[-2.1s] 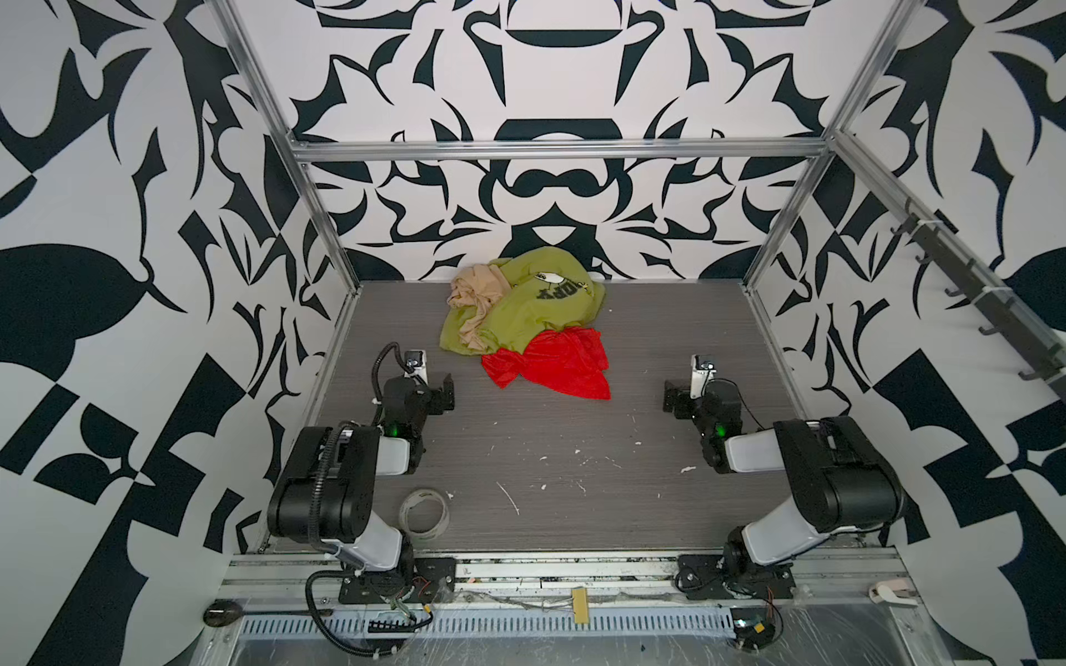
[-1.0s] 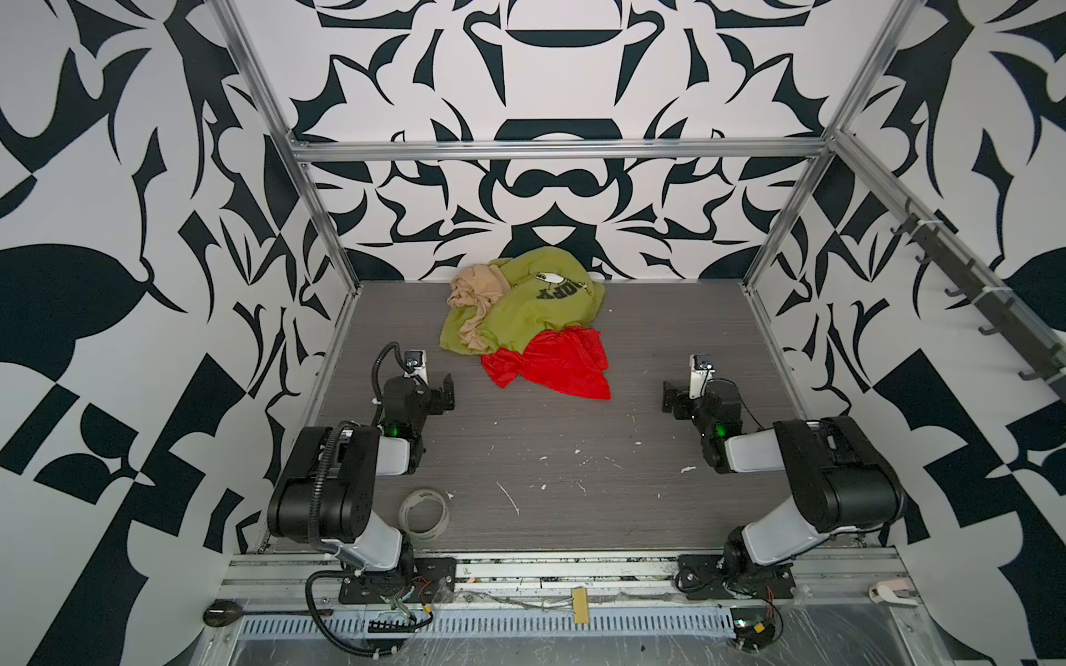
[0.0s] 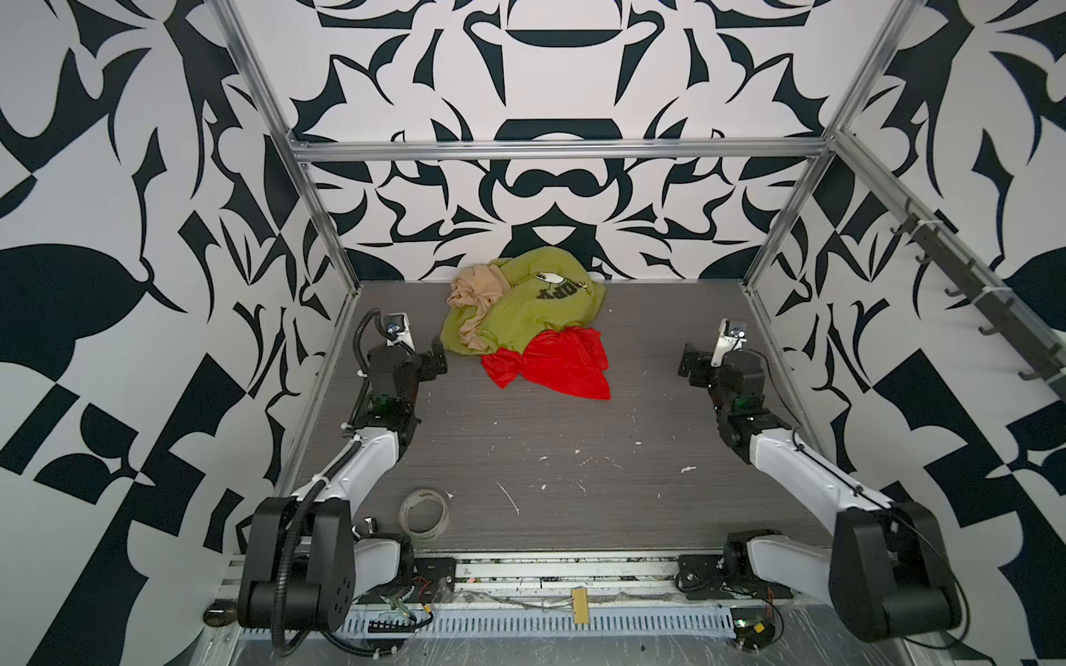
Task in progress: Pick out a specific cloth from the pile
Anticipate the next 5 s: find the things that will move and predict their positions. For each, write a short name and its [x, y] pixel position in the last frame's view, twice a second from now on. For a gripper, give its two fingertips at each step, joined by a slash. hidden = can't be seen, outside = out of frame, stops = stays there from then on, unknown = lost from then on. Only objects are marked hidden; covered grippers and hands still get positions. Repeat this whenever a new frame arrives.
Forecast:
robot's left gripper: [394, 341]/[437, 337] [421, 319]/[464, 315] [456, 347]/[493, 341] [488, 349]/[523, 345] [503, 354]/[534, 349] [506, 355]/[537, 349] [506, 356]/[537, 350] [506, 358]/[536, 352] stops
robot's right gripper: [687, 346]/[731, 352] [646, 337]/[685, 346] [591, 352]/[625, 353] [567, 341]/[596, 339] [563, 343]/[582, 341] [564, 343]/[575, 341] stops

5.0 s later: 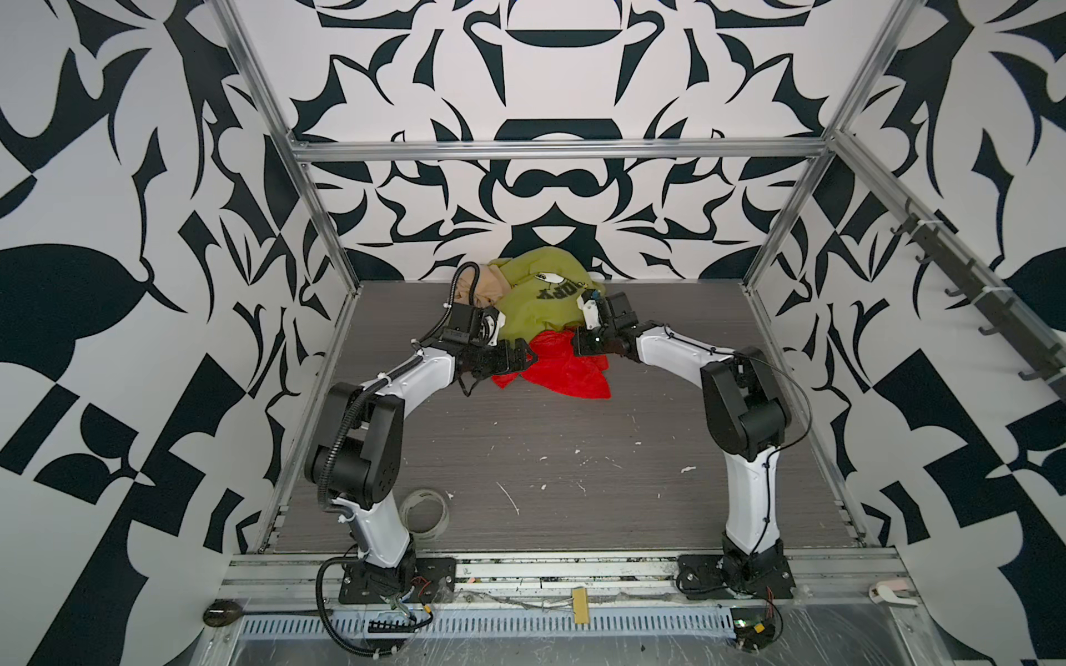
robot's left gripper: [506, 365]/[536, 358] [507, 366]/[536, 358] [506, 369]/[535, 361] [506, 371]/[535, 364] [505, 370]/[534, 363] [507, 359]/[535, 355] [517, 327]/[540, 338] [518, 328]/[540, 345] [523, 321]/[539, 332] [530, 323]/[536, 327] [532, 326]/[535, 328]
robot's right gripper: [571, 342]/[571, 342] [571, 342]/[571, 342] [569, 331]/[569, 331] [567, 322]/[567, 322] [563, 320]/[563, 320] [555, 314]/[555, 314] [551, 311]/[551, 311] stops

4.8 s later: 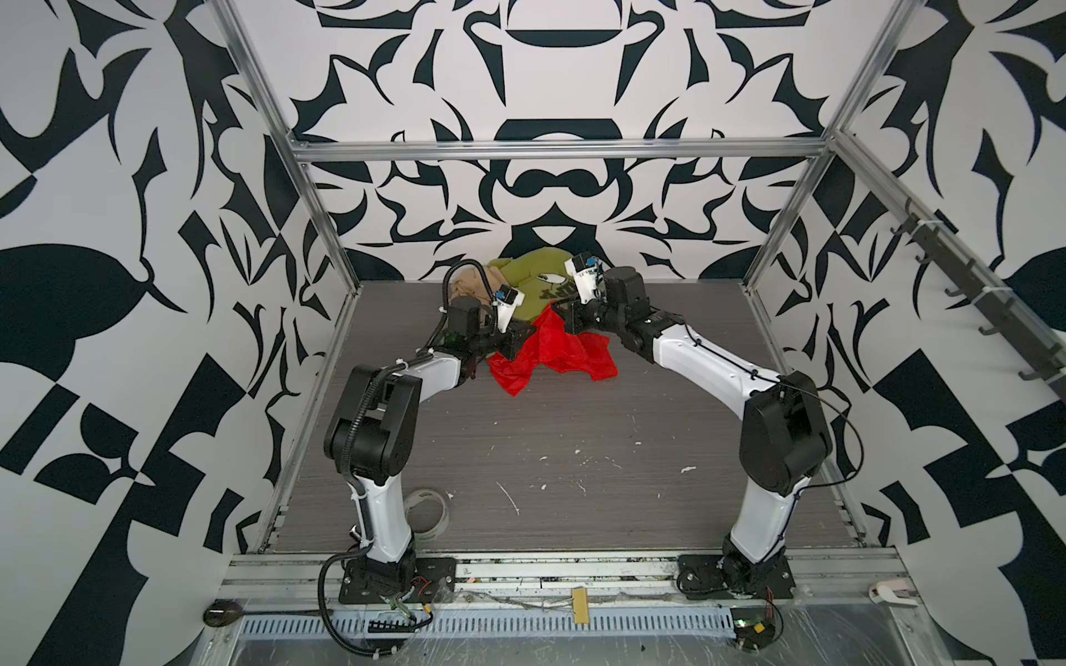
robot's left gripper: [531, 325]/[535, 327] [532, 324]/[534, 326] [530, 323]/[530, 323] [529, 321]/[529, 321] [525, 310]/[525, 310] [524, 306]/[524, 306] [525, 304]/[525, 304] [524, 301]/[524, 301] [523, 295]/[523, 295] stops
robot's right gripper: [552, 306]/[552, 306] [552, 307]/[552, 307] [553, 307]/[553, 307] [553, 307]/[553, 307] [555, 300]/[555, 300] [555, 302]/[555, 302] [556, 303]/[556, 303] [560, 298]/[560, 298] [562, 293]/[562, 293] stops

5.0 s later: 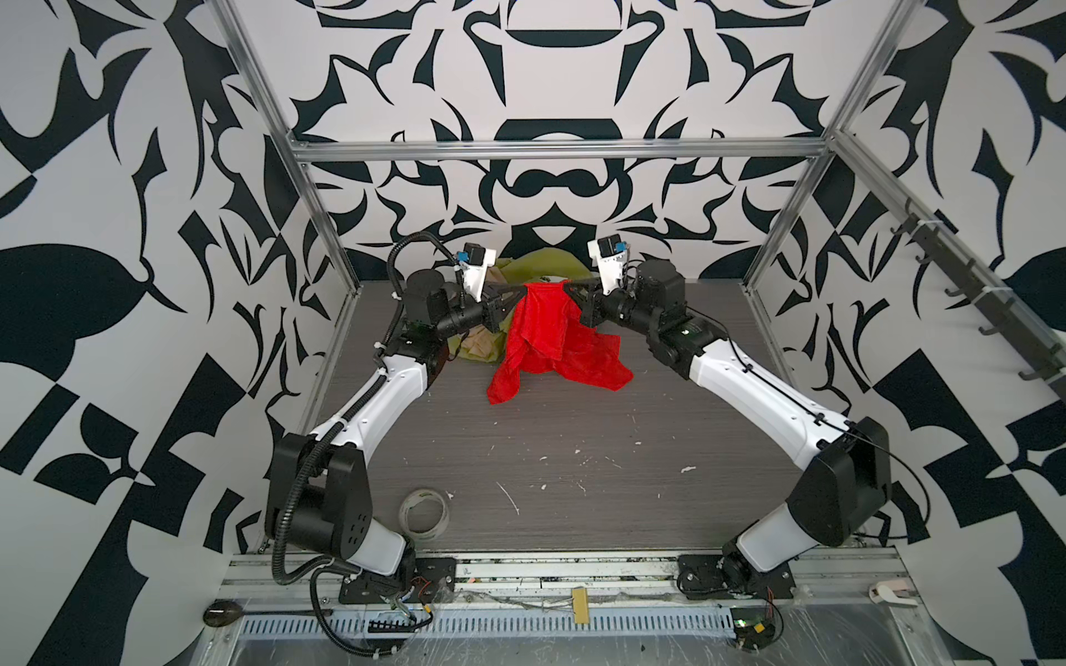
red cloth: [556, 341] [562, 342] [565, 351] [553, 357] [544, 369] [542, 373] [548, 382] [554, 399] [547, 407] [543, 412] [549, 421]
robot's left gripper: [524, 287]/[524, 287] [529, 287]/[529, 287] [536, 280]/[536, 280] [534, 263]/[534, 263] [534, 266]/[534, 266] [537, 269]/[537, 269] [535, 278]/[535, 278] [535, 301]/[535, 301] [536, 316]/[536, 316] [540, 329]/[540, 329] [557, 364]/[557, 364]
robot's right gripper: [565, 286]/[565, 286] [569, 282]/[569, 282] [570, 279]/[570, 279] [565, 271]/[565, 271] [562, 263]/[562, 263] [565, 260]/[565, 260] [569, 267]/[569, 267] [568, 292]/[568, 292] [563, 312]/[563, 312] [570, 327]/[570, 327] [583, 345]/[583, 345]

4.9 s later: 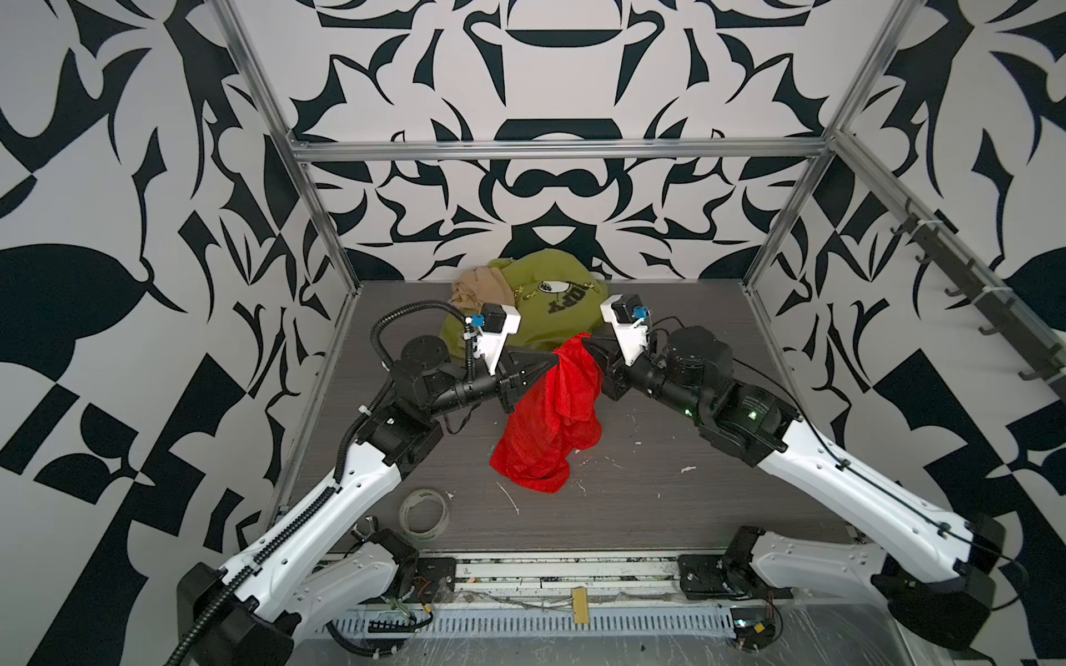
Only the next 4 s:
red cloth: [548, 420] [551, 427] [550, 435] stops
robot's left gripper: [557, 356]/[557, 356] [551, 391]/[551, 391] [543, 401]/[546, 404] [521, 390]/[539, 408] [513, 384]/[534, 401] [510, 383]/[532, 399] [501, 375]/[531, 392] [438, 365]/[479, 369] [406, 389]/[442, 390]
robot's right gripper: [582, 341]/[582, 341] [587, 354]/[587, 353] [576, 377]/[576, 377] [553, 403]/[553, 403] [525, 467]/[526, 465] [524, 506]/[527, 495] [523, 504]/[531, 473] [567, 435]/[595, 398] [657, 402]/[694, 389]

